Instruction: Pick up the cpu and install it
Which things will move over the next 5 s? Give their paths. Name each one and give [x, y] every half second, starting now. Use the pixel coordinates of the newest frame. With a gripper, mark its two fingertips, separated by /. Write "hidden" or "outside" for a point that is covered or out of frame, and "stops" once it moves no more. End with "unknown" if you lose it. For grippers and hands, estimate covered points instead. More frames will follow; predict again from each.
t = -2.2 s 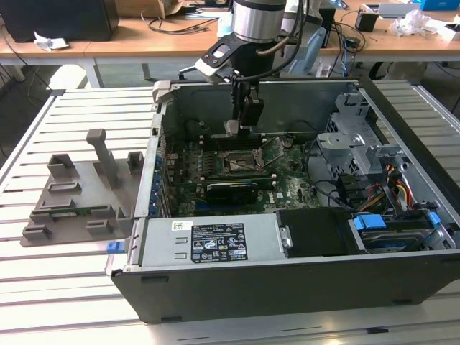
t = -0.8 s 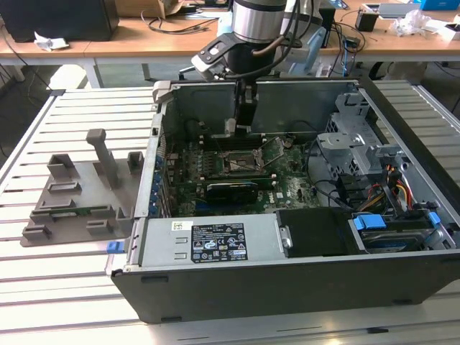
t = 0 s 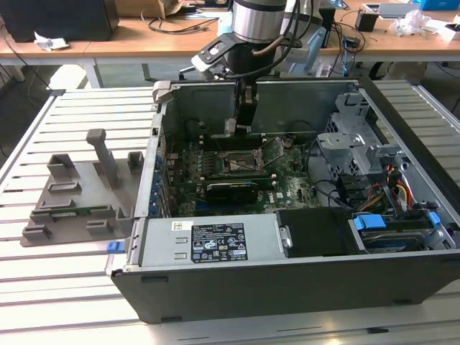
square silver CPU: [235, 127] [235, 128] [235, 129] [235, 129] [235, 129] [235, 130] [235, 131] [235, 133] [235, 134] [236, 136] [237, 139]
gripper: [243, 137]/[242, 123] [244, 138]/[241, 124] [245, 138]/[241, 124] [245, 138]/[241, 124] [245, 139]/[241, 125] [245, 140]/[241, 126] [245, 141]/[241, 127] [245, 142]/[241, 128] [245, 144]/[241, 130] [245, 146]/[241, 132] [245, 149]/[242, 135]

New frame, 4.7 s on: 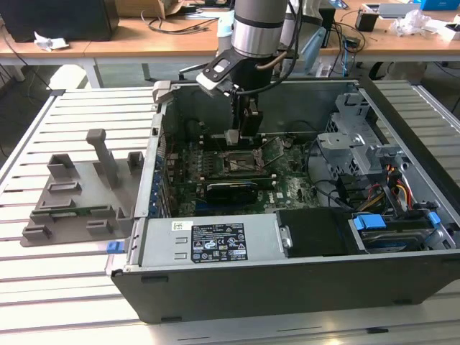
square silver CPU: [236, 137] [238, 141] [239, 144] [239, 147] [239, 149] [239, 151] [239, 152] [239, 152] stops
gripper: [245, 147]/[241, 133] [246, 151]/[243, 137] [246, 154]/[244, 141] [246, 157]/[243, 143] [245, 159]/[243, 146] [245, 160]/[243, 147] [245, 161]/[243, 147] stops

